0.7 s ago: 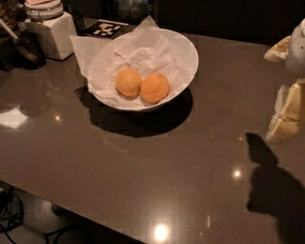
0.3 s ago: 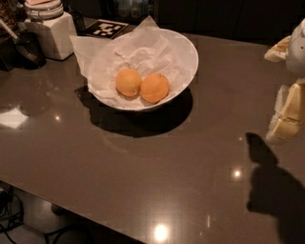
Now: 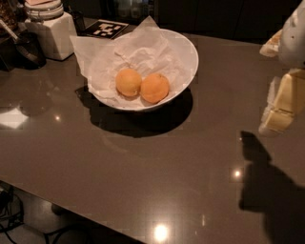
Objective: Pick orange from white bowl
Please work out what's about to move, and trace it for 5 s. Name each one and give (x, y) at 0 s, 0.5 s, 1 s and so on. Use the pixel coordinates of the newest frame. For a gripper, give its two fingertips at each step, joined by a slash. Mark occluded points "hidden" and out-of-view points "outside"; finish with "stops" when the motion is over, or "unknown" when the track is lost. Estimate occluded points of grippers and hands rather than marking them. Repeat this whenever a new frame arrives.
robot gripper: (265, 132)/(262, 52) (242, 109)/(246, 36) (222, 101)/(229, 30) (188, 98)/(199, 28) (163, 91)/(177, 28) (155, 81)/(172, 30) (150, 73)/(172, 39) (144, 73)/(169, 45) (140, 74)/(166, 49) (139, 74)/(164, 51) (140, 73)/(162, 54)

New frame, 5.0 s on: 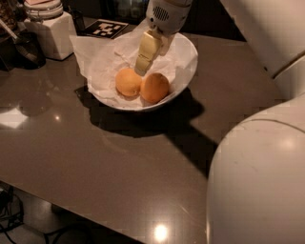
orange: (155, 88) (155, 88) (155, 88) (155, 88) (155, 88) (155, 88) (154, 88) (155, 88) (155, 86) (153, 82) (150, 77)
robot gripper: (140, 73)/(162, 54) (142, 77)/(164, 59) (145, 82)/(165, 65) (148, 86)/(166, 70) (151, 90)/(166, 75) (151, 93)/(166, 79) (151, 96)/(164, 81) (151, 96)/(163, 82) (152, 94)/(162, 80) (153, 92)/(161, 75) (152, 89)/(159, 70)

